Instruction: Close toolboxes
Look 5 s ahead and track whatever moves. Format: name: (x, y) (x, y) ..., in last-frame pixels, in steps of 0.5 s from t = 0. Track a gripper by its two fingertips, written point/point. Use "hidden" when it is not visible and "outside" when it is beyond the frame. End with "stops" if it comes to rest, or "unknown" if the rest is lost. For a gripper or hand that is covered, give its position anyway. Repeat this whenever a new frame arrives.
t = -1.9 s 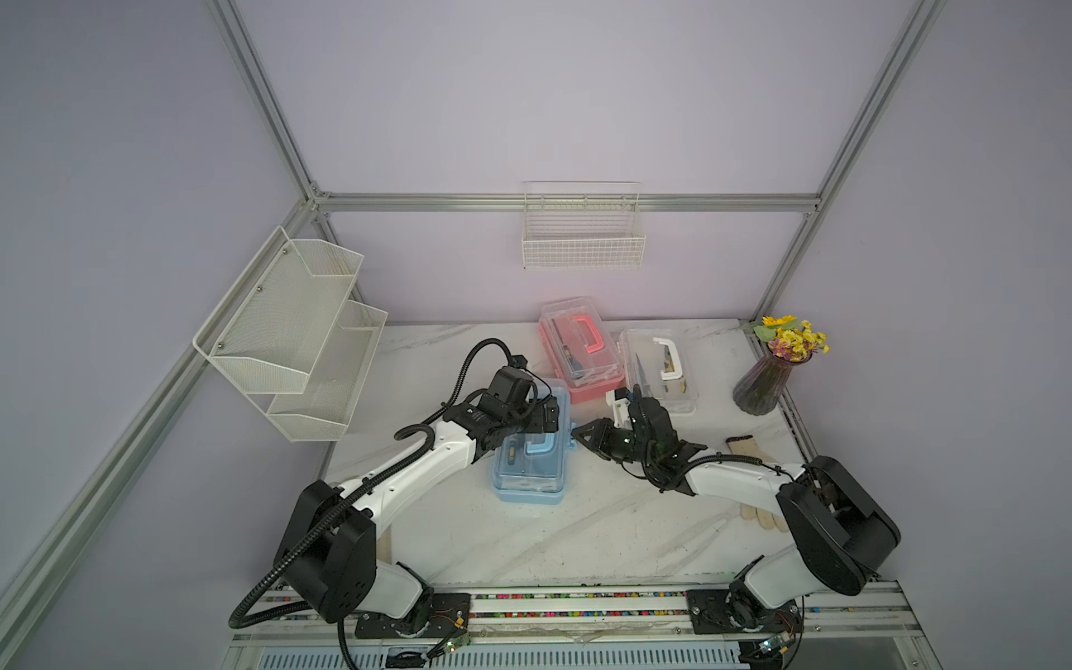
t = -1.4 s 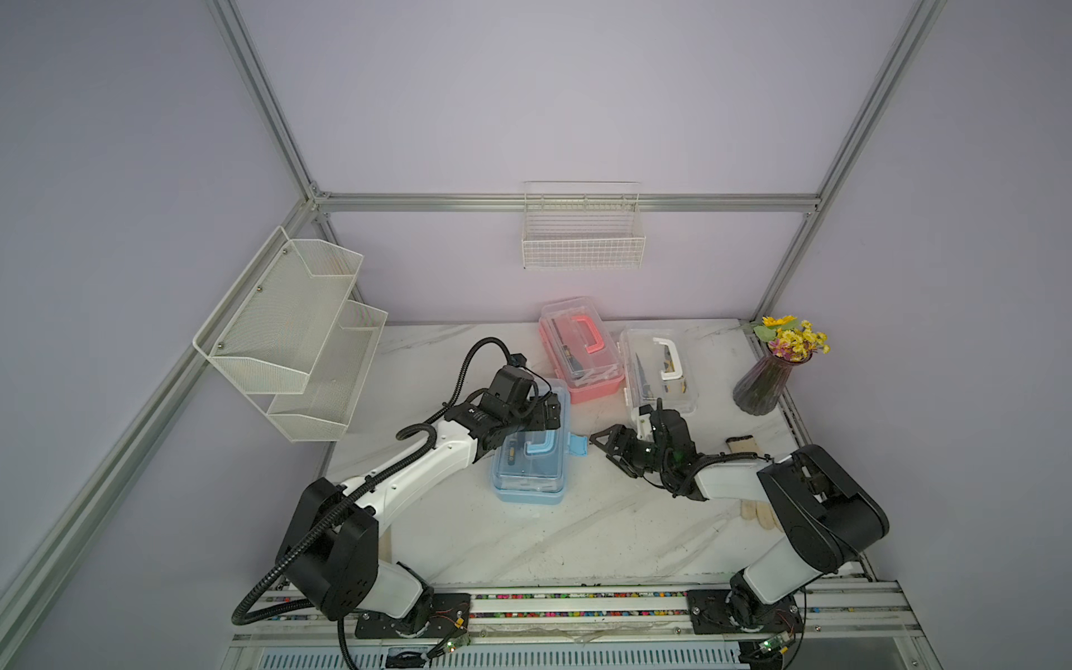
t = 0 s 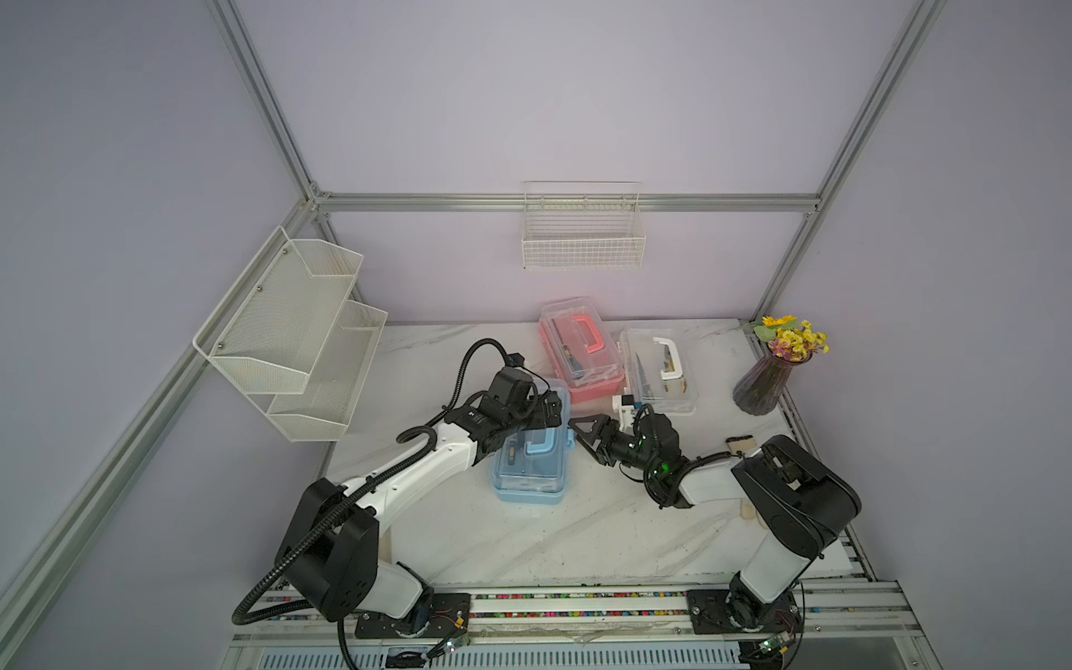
blue toolbox: (534, 442) (529, 441) (529, 441) (529, 441) (528, 441) (521, 442) (515, 441) (512, 441) (511, 441) (516, 439) (521, 435)
robot's left gripper: (521, 409)/(561, 405) (520, 409)/(560, 404) (521, 409)/(560, 404) (521, 409)/(560, 403) (523, 408)/(562, 402) (526, 408)/(564, 401) (524, 409)/(563, 404) (461, 407)/(504, 394) (475, 441)/(514, 428) (477, 443)/(516, 428) (489, 448)/(526, 435)
robot's right gripper: (569, 423)/(576, 437) (568, 431)/(572, 438) (562, 430)/(570, 438) (563, 431)/(569, 435) (560, 427)/(567, 431) (554, 432)/(561, 435) (553, 430)/(560, 433) (547, 446)/(554, 448) (545, 444)/(552, 447) (565, 435)/(571, 438) (552, 438)/(558, 441)

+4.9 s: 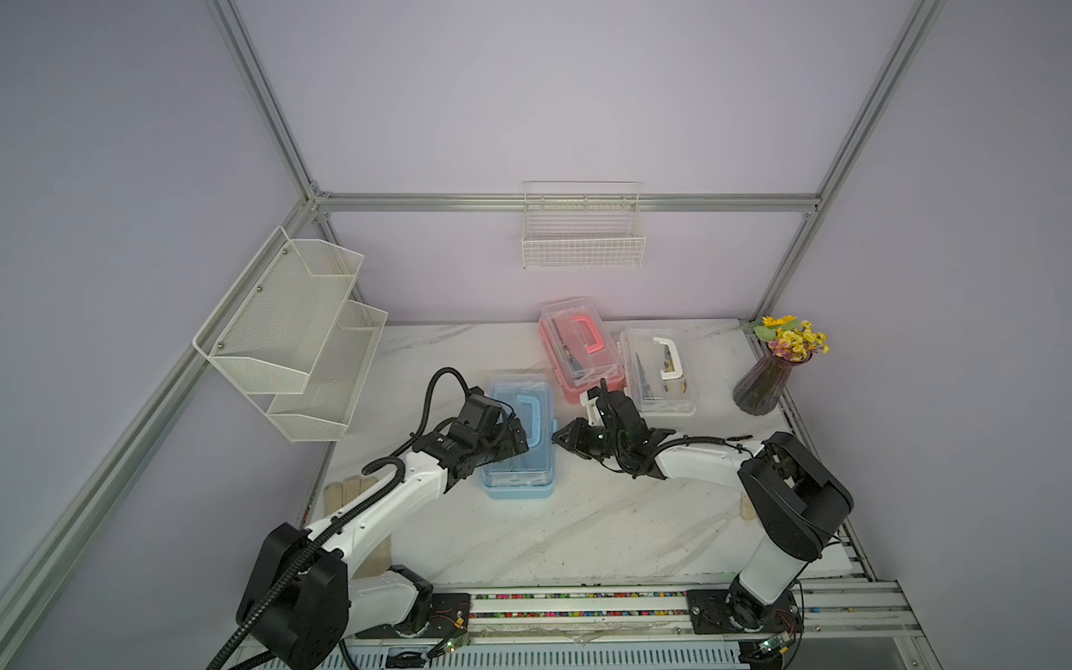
robot's left gripper: (489, 448)/(526, 435) (496, 443)/(535, 433) (425, 403)/(470, 391) (389, 432)/(433, 421) (401, 418)/(444, 412) (401, 417)/(442, 412) (401, 416)/(443, 411) (401, 416)/(443, 411) (422, 413)/(423, 413) (402, 416)/(443, 410) (402, 416)/(443, 410)
robot's right gripper: (552, 438)/(558, 441) (564, 419)/(585, 426) (659, 401)/(701, 405) (673, 413)/(713, 416) (676, 402)/(716, 406) (677, 401)/(716, 405) (678, 401)/(716, 405) (678, 401)/(716, 405) (694, 400)/(699, 401) (678, 398)/(716, 402) (678, 398)/(716, 402)

